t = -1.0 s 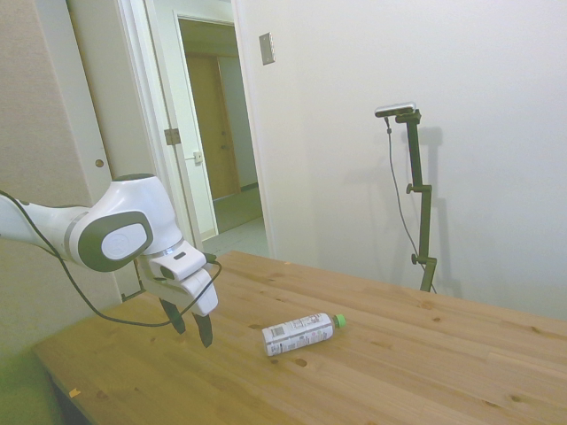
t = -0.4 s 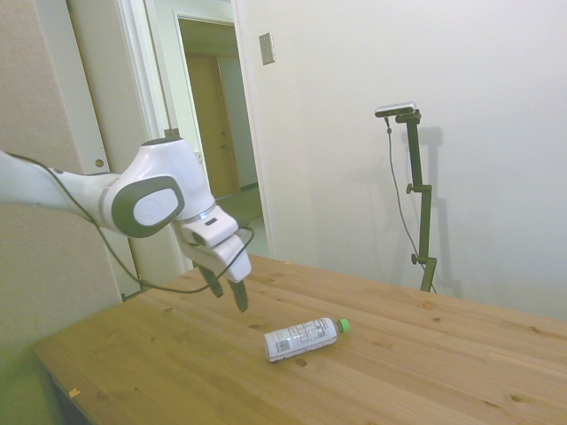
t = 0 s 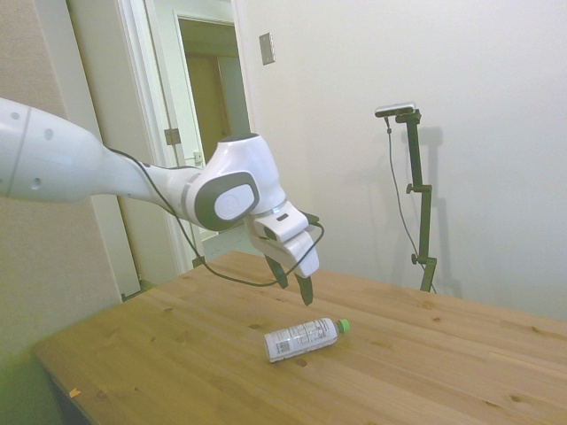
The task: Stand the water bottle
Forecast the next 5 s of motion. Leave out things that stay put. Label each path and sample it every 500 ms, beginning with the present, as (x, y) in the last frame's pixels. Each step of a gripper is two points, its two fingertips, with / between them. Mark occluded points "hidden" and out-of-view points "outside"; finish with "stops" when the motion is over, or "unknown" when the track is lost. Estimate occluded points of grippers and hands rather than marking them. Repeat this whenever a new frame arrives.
white water bottle with green cap: (305, 338) (305, 338) (305, 338) (305, 338) (306, 339) (304, 330) (297, 301) (291, 281) (293, 280) (305, 279) (311, 282)
gripper: (307, 300)/(285, 285) (346, 314)/(326, 298) (353, 334)/(333, 317) (348, 338)/(328, 322) (345, 336)/(333, 326) (341, 318)/(336, 313) (317, 263)/(313, 261) (299, 240)/(296, 237) (303, 245)/(300, 243) (313, 245)/(311, 243) (318, 249)/(316, 247)

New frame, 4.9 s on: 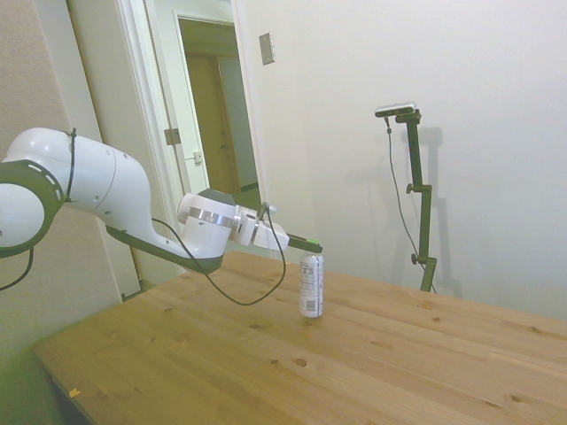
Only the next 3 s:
gripper: (317, 249)/(315, 247) (317, 249)/(315, 247) (315, 251)/(311, 247) (311, 251)/(305, 244) (299, 245)/(294, 237) (265, 266)/(257, 261) (234, 295)/(217, 294)

